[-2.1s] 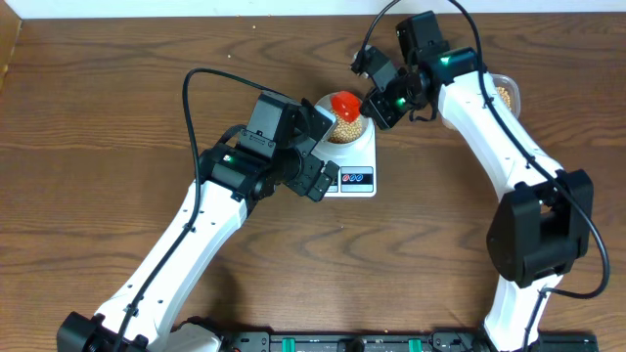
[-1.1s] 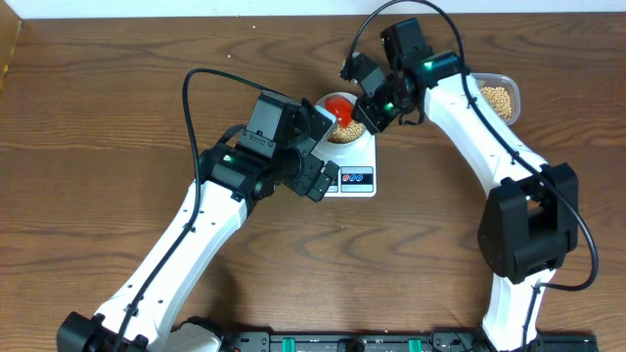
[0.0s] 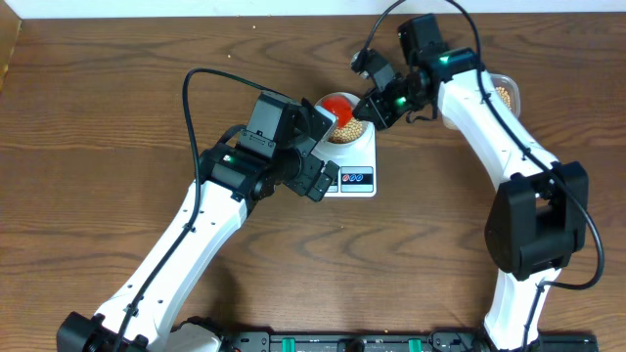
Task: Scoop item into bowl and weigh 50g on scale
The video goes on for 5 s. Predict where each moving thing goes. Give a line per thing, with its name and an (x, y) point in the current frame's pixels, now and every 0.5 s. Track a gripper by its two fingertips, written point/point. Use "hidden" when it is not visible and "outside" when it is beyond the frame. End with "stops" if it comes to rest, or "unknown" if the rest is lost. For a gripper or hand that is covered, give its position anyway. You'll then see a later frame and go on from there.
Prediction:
red measuring scoop: (349, 110) (359, 109) (358, 109) (382, 93) (447, 89) (507, 89) hidden hidden (508, 90) (515, 107) (513, 105)
robot's right gripper: (356, 113)/(356, 113) (365, 111)/(365, 111) (365, 111)/(365, 111) (389, 97)/(389, 97) (475, 89)/(475, 89) (507, 95)/(507, 95) (497, 98)/(497, 98) (487, 94)/(487, 94) (503, 90)/(504, 91) (513, 106)/(528, 111) (508, 101)/(525, 111)

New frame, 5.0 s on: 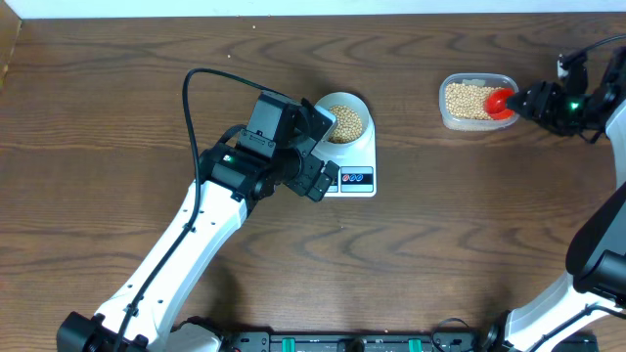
red measuring scoop: (513, 105) (505, 111) stops
robot's right gripper: (508, 101)/(525, 111) (502, 106)/(533, 129) (523, 104)/(560, 128) (502, 127)/(553, 134) (497, 191)/(554, 197) (493, 173)/(555, 162) (455, 198)/(512, 178) (446, 205)/(499, 189) (452, 203)/(508, 189) stops

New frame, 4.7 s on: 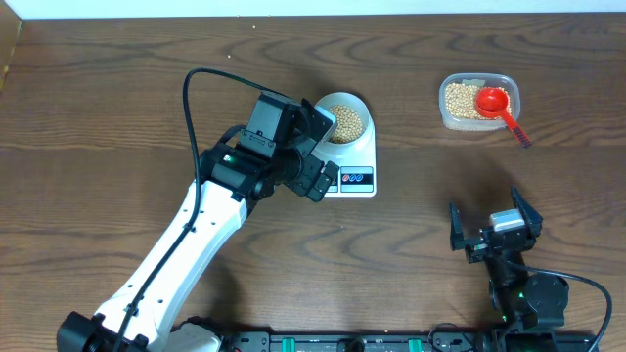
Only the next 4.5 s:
robot's left gripper: (294, 147)/(334, 174) (278, 155)/(319, 181) (211, 167)/(260, 179) (197, 187)/(247, 195) (188, 199)/(238, 202) (182, 197)/(234, 200) stops

